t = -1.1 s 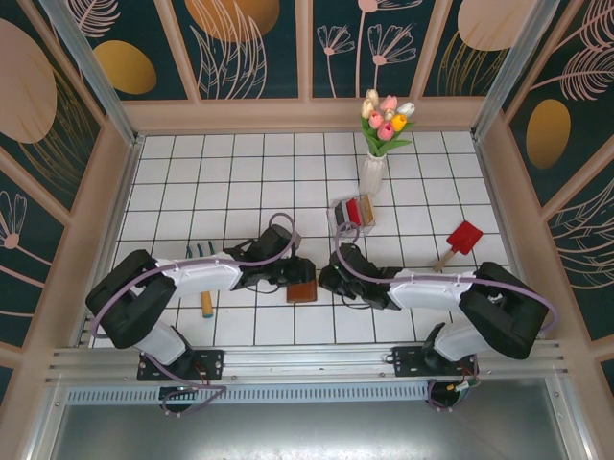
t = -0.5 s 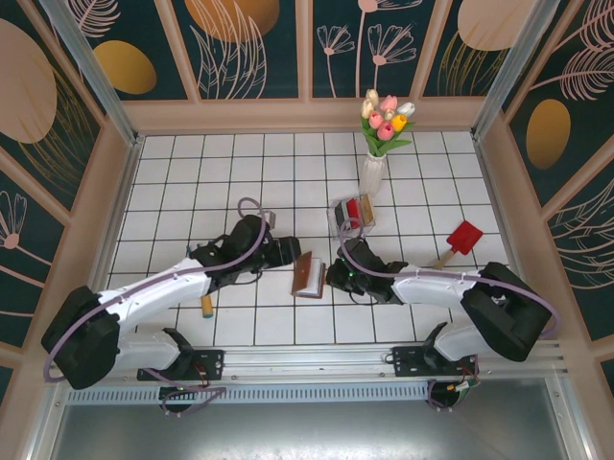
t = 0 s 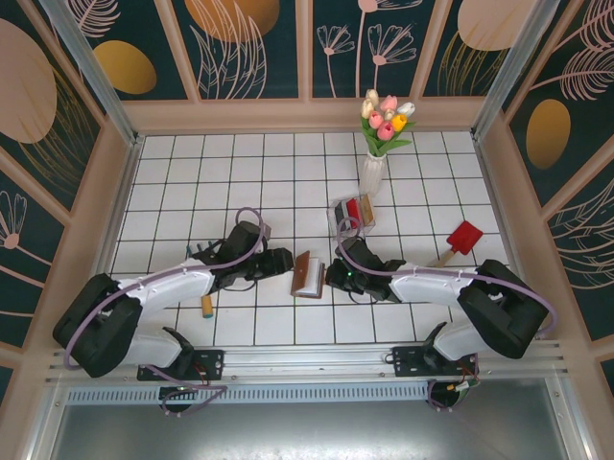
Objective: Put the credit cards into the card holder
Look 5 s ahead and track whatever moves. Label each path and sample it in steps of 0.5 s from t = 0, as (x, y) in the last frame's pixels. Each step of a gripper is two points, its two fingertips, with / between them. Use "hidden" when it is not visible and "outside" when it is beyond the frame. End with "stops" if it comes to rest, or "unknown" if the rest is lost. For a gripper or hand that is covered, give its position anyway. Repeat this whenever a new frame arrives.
robot's left gripper: (275, 266)/(291, 262) (287, 274)/(303, 270) (291, 274)/(306, 271) (292, 274)/(304, 271) (292, 274)/(303, 270) (290, 280)/(302, 277) (285, 282)/(299, 280) stops
robot's right gripper: (330, 275)/(331, 276) (330, 275)/(331, 276) (324, 270)/(327, 271) (312, 270)/(318, 273) (309, 269)/(319, 275) (319, 265)/(324, 268) (324, 274)/(326, 275) (316, 273)/(318, 274) (313, 274)/(315, 275) (308, 274)/(310, 274) (306, 274)/(307, 274)

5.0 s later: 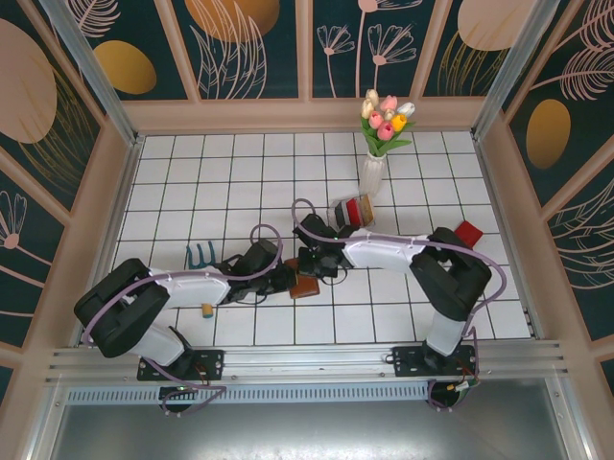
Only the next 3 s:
robot's left gripper: (289, 281)/(294, 280) (288, 281)/(293, 280) (283, 282)/(288, 280) (272, 279)/(278, 277) (184, 230)/(214, 217) (147, 231)/(180, 216) (153, 218)/(187, 207)
robot's right gripper: (306, 274)/(307, 274) (306, 276)/(307, 276) (302, 276)/(304, 275) (318, 247)/(325, 248) (424, 220)/(451, 234) (415, 217)/(444, 221) (413, 207)/(442, 210)

